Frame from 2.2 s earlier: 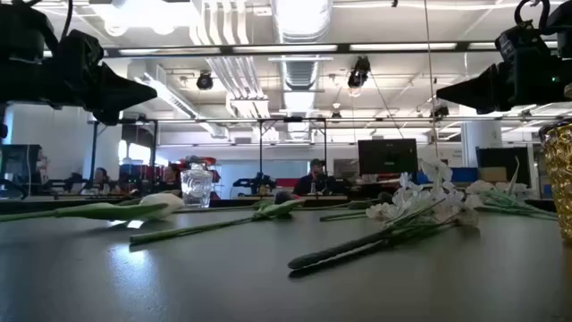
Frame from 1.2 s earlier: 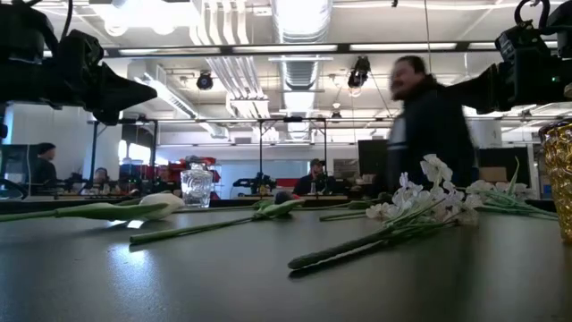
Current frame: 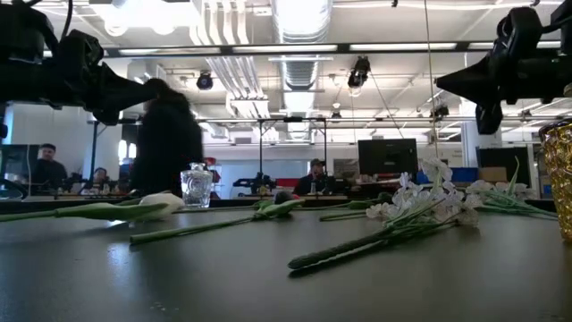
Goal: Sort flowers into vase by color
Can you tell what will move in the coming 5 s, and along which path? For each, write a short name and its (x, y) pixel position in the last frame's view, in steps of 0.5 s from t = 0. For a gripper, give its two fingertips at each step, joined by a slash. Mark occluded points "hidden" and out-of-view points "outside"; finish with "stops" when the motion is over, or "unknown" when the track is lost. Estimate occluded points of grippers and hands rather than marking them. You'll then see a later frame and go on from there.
white flower bunch: (508, 199) (508, 199) (508, 199) (508, 199) (508, 199) (494, 167) (471, 113) (449, 58) (396, 18) (469, 14) (548, 16)
right gripper: (435, 84)/(436, 80) (456, 113)/(465, 110) (476, 143)/(495, 140) (496, 172)/(524, 171) (496, 196)/(525, 194) (483, 170)/(507, 167) (460, 110)/(476, 107) (438, 51)/(445, 47) outside outside outside

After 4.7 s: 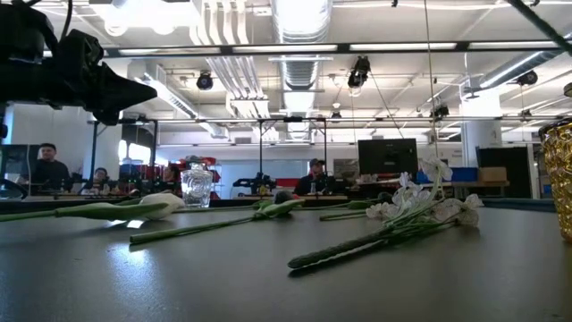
white flower bunch: (538, 20) (554, 13) hidden hidden hidden hidden hidden (566, 16) (562, 22) stops

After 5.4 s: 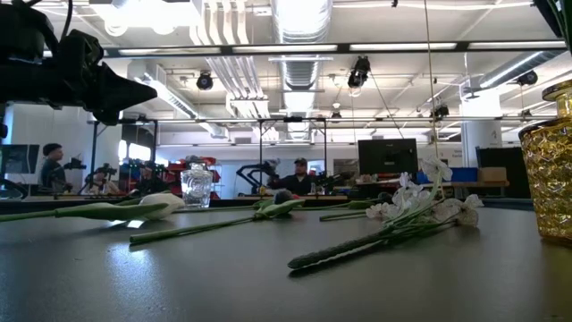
left gripper: (156, 95)/(155, 90) (156, 95)/(155, 90) (156, 92)/(155, 87) (148, 62)/(147, 57) (159, 54)/(157, 49) (193, 83)/(192, 78) (238, 122)/(240, 118) (264, 163)/(262, 160) (265, 187)/(256, 185) (263, 201)/(255, 198) (260, 208)/(256, 206)
right gripper: outside (500, 14)/(509, 4) (465, 8)/(475, 1) (426, 9)/(433, 9) (417, 10)/(421, 12) (415, 10)/(418, 12) (410, 14)/(415, 18) (411, 17)/(415, 20) stops

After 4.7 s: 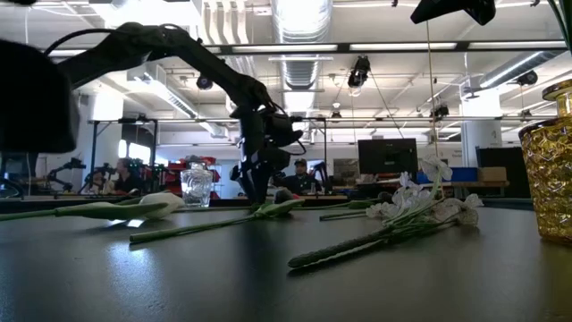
red tulip: (248, 206) (248, 205) (266, 157) (255, 97) (216, 73) (199, 90) (196, 112) (193, 124) stops
left gripper: (261, 208)/(255, 206) (259, 208)/(256, 206) (271, 157)/(269, 154) (258, 92)/(260, 89) (217, 68)/(218, 64) (200, 83)/(200, 79) (196, 105)/(197, 101) (194, 117)/(195, 113) (187, 119)/(193, 114) (174, 114)/(188, 110) (121, 123)/(133, 108)

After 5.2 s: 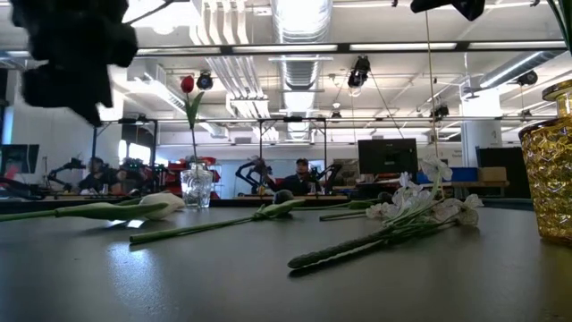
white tulip: (98, 210) (98, 210) (125, 163) (141, 134) hidden (385, 12) (418, 15) (467, 16) (523, 23) (554, 14) (549, 25)
left gripper: (100, 127)/(111, 107) (48, 197)/(82, 173) (119, 155)/(134, 144) (162, 130)/(165, 126) outside outside outside outside outside (305, 2)/(302, 0) (285, 5)/(283, 3)
right gripper: (410, 8)/(415, 12) (423, 4)/(426, 8) outside outside outside outside outside outside outside outside outside

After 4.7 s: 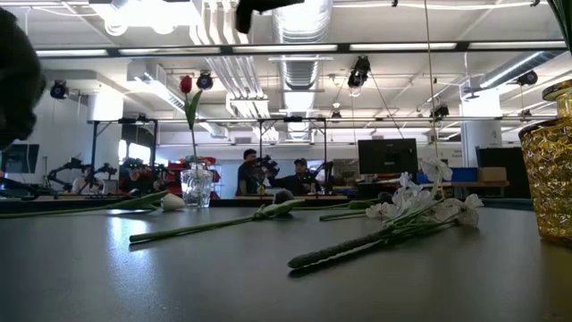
white tulip: (566, 11) (537, 35) (539, 35) (544, 31) (529, 38) (528, 37) (543, 29) (559, 21) (547, 29) (525, 34) (529, 34)
left gripper: (305, 2)/(302, 0) (272, 8)/(270, 5) (259, 10)/(257, 8) (259, 11)/(257, 8) (259, 11)/(257, 8) (259, 11)/(257, 8) (260, 9)/(258, 7) (260, 8)/(258, 5) (259, 10)/(257, 7) (260, 9)/(256, 21) (270, 23)/(266, 35)

